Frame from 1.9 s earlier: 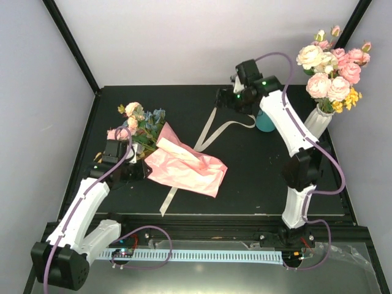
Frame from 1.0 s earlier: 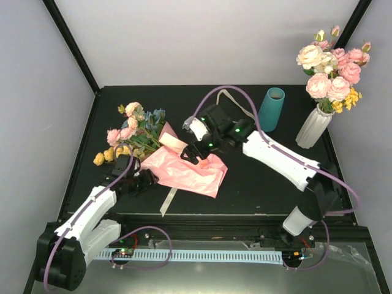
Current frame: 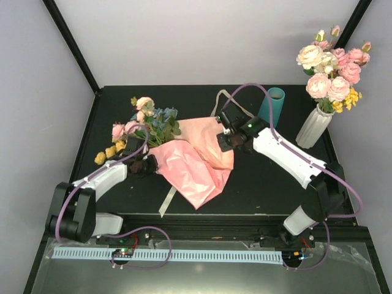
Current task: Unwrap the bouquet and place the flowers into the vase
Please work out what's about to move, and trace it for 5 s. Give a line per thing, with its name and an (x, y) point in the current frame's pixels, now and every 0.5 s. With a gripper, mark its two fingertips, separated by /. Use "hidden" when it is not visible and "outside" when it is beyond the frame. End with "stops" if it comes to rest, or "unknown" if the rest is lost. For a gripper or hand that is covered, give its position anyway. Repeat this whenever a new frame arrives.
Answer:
pink wrapping paper: (197, 159) (198, 165) (199, 169) (200, 170) (202, 171) (202, 171) (202, 171) (202, 171) (200, 171) (191, 172) (188, 174)
cream ribbon: (206, 140) (211, 135) (214, 132) stops
peach rose stem: (152, 123) (172, 119) (184, 118) stops
pink rose stem: (138, 138) (156, 129) (168, 124) stops
yellow rose stem: (129, 152) (144, 139) (153, 131) stops
blue flower stem: (164, 128) (181, 127) (191, 126) stops
robot's left gripper: (156, 168)/(156, 168) (161, 157)/(161, 157) (156, 151)/(164, 151) (122, 136)/(146, 135) (177, 156)/(195, 164) (190, 173)/(204, 182) (189, 175)/(197, 181) (188, 176)/(188, 176) (161, 173)/(161, 173) (127, 186)/(134, 185) (116, 180)/(124, 173)
robot's right gripper: (226, 142)/(226, 142) (241, 165)/(241, 165) (239, 173)/(248, 171) (239, 158)/(264, 155) (236, 156)/(261, 154) (243, 162)/(268, 161) (246, 167)/(272, 166) (245, 168)/(270, 167) (242, 168)/(267, 167) (231, 166)/(254, 165) (223, 164)/(246, 163)

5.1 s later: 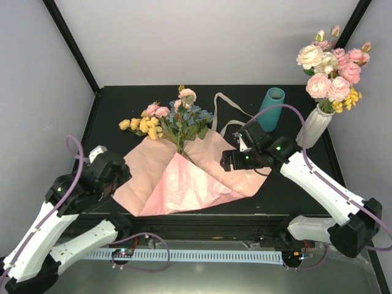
pink wrapping paper: (187, 174) (187, 174) (187, 172) (187, 171) (174, 140) (173, 140) (178, 148) (181, 153) (183, 156) stops
cream ribbon: (214, 132) (214, 132) (214, 132) (214, 132) (233, 107) stops
peach rose stem: (184, 118) (184, 118) (184, 116) (184, 115) (178, 94) stops
pink rose stem: (169, 125) (169, 125) (169, 124) (169, 124) (162, 110) stops
yellow rose stem: (154, 132) (154, 132) (154, 131) (153, 130) (147, 115) stops
blue flower stem: (190, 126) (190, 126) (190, 125) (190, 123) (182, 97) stops
robot's left gripper: (119, 173)/(129, 167) (161, 158)/(176, 157) (173, 166)/(188, 166) (179, 164)/(181, 164) (174, 133)/(177, 133) (166, 129)/(179, 129) (169, 175)/(180, 176) (176, 194)/(187, 196) (173, 150)/(186, 151) (170, 143)/(179, 143) (174, 147)/(179, 147)
robot's right gripper: (221, 163)/(243, 162) (212, 157)/(234, 155) (222, 164)/(245, 161) (221, 163)/(244, 158) (217, 157)/(239, 152) (215, 151)/(238, 146) (220, 155)/(243, 152) (225, 159)/(249, 157) (226, 154)/(250, 152) (228, 153)/(253, 151) (234, 153)/(260, 151)

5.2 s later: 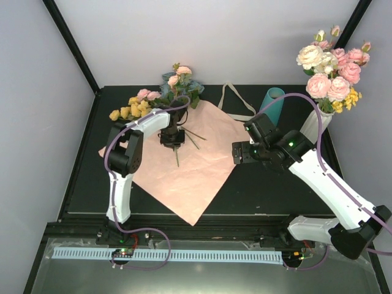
peach rose stem: (178, 97) (179, 91) (173, 56) (182, 59) (204, 70) (223, 78) (232, 72) (243, 58) (249, 49) hidden (281, 33)
robot's left gripper: (174, 148)/(177, 148) (172, 139)/(173, 138) (170, 125)/(171, 125) (186, 141)/(187, 141) (201, 164)/(201, 164) (206, 170)/(207, 171) (204, 168)/(205, 169) (183, 143)/(201, 162) (147, 119)/(174, 129) (140, 117)/(167, 125) (143, 116)/(169, 124)
robot's right gripper: (233, 153)/(259, 151) (233, 153)/(258, 151) (227, 144)/(252, 141) (240, 109)/(260, 101) (228, 89)/(246, 69) (217, 85)/(230, 76) (221, 85)/(221, 85) (232, 76)/(233, 76) (258, 21)/(259, 21) (290, 3)/(291, 3) (286, 21)/(287, 21)

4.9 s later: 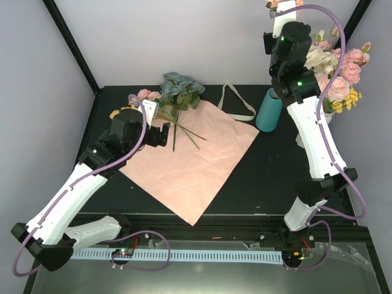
peach rose stem: (282, 32) (273, 40) (268, 50) (279, 49) stops
pink rose stem: (162, 110) (162, 110) (162, 110) (162, 110) (162, 110) (162, 110) (162, 110) (162, 103) (162, 86) (164, 69) (180, 62)
robot's left gripper: (143, 116)/(169, 124) (144, 116)/(170, 123) (142, 115)/(168, 123) (146, 114)/(171, 121) (157, 109)/(180, 109) (165, 125)/(181, 118) (182, 139)/(192, 133) (190, 139)/(191, 139) (186, 127)/(187, 127) (177, 124)/(178, 124) (181, 126)/(181, 126)
robot's right gripper: (287, 20)/(288, 20) (276, 34)/(277, 34) (267, 50)/(273, 50) (259, 50)/(285, 50) (252, 46)/(282, 47) (235, 68)/(262, 69) (241, 76)/(268, 76) (241, 79)/(268, 79) (240, 79)/(267, 78) (232, 78)/(257, 77) (211, 79)/(229, 78)

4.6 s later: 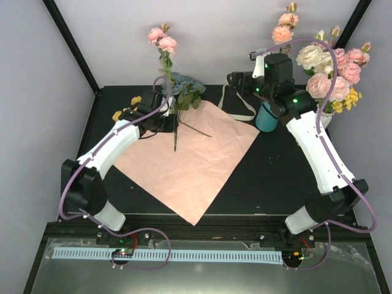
pink rose stem: (167, 67) (185, 60) (208, 65) (213, 67) (231, 54) (280, 39) (291, 35) (294, 37) (287, 45) (284, 49) (287, 50)
robot's left gripper: (177, 125)/(177, 125) (186, 128)/(186, 129) (201, 137)/(202, 137) (203, 137)/(203, 138) (187, 120)/(204, 132) (159, 109)/(183, 116) (154, 116)/(178, 122) (155, 116)/(179, 123) (155, 117)/(179, 123) (154, 119)/(178, 125) (157, 118)/(180, 121)
robot's right gripper: (228, 77)/(252, 76) (206, 78)/(221, 78) (203, 71)/(211, 70) (207, 69)/(207, 69) (223, 62)/(223, 62) (285, 23)/(286, 23) (298, 20)/(299, 20) (302, 17)/(303, 17) (284, 33)/(295, 35) (275, 38)/(299, 43) (286, 32)/(312, 41)

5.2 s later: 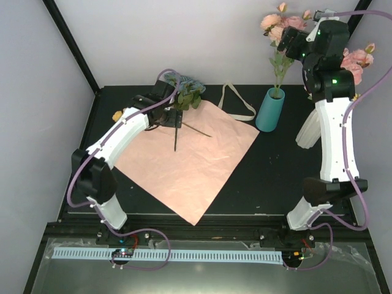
yellow rose stem: (150, 114) (150, 114) (150, 114) (150, 114) (150, 114) (148, 103) (147, 88) (153, 76) (168, 73) (175, 76) (186, 71)
robot's left gripper: (157, 119)/(179, 121) (164, 126)/(179, 124) (176, 125)/(184, 117) (182, 124)/(186, 119) (182, 125)/(185, 121) (183, 125)/(184, 124) (171, 102)/(172, 101) (169, 122)/(170, 123) (181, 125)/(181, 126) (182, 133)/(183, 134) (170, 135)/(178, 145)
robot's right gripper: (285, 30)/(313, 40) (256, 59)/(282, 64) (256, 68)/(281, 72) (261, 75)/(287, 79) (259, 75)/(285, 79) (258, 75)/(284, 79) (244, 70)/(267, 73) (202, 68)/(219, 66) (181, 74)/(194, 68) (168, 72)/(174, 71) (176, 78)/(177, 78)

